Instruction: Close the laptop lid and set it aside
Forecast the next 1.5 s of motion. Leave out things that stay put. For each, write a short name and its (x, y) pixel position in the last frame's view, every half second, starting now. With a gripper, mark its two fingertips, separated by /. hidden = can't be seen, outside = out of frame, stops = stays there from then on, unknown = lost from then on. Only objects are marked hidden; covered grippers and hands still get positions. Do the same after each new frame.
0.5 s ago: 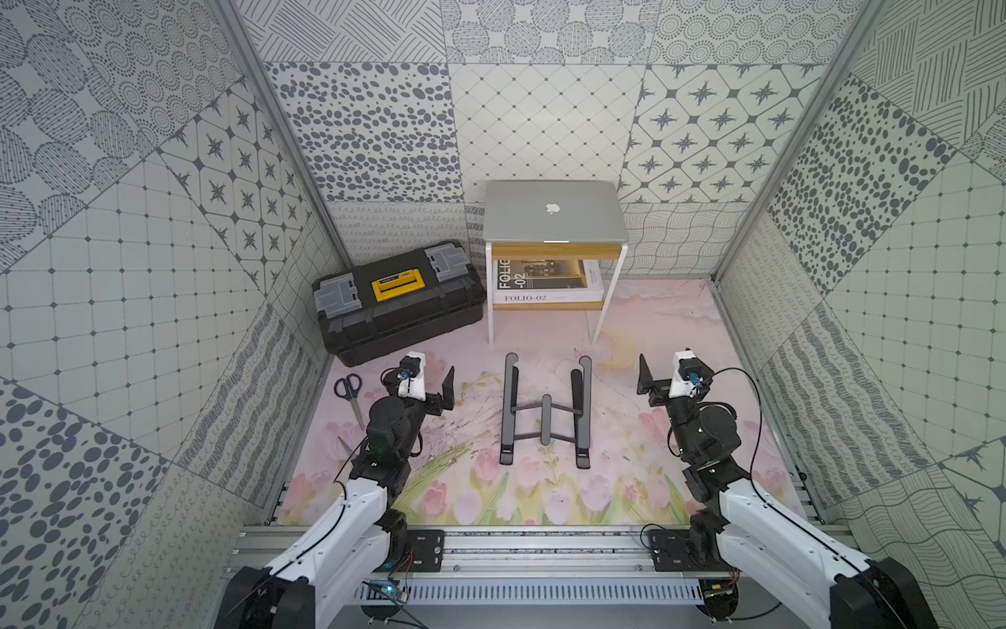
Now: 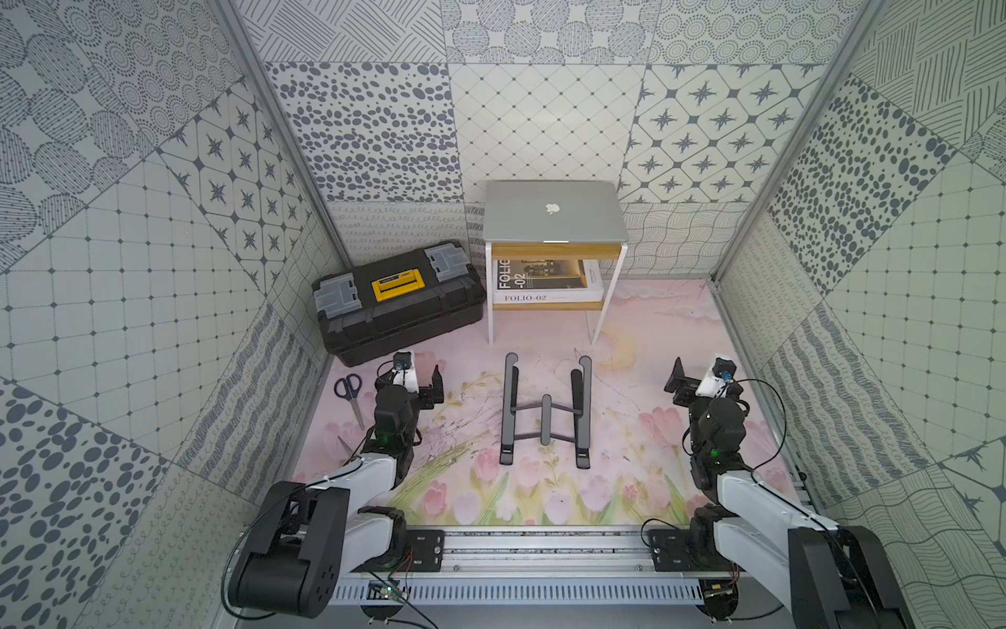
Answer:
robot's right gripper: (679, 359)/(720, 369) (659, 365)/(697, 369) (646, 364)/(683, 365) (644, 350)/(680, 352)

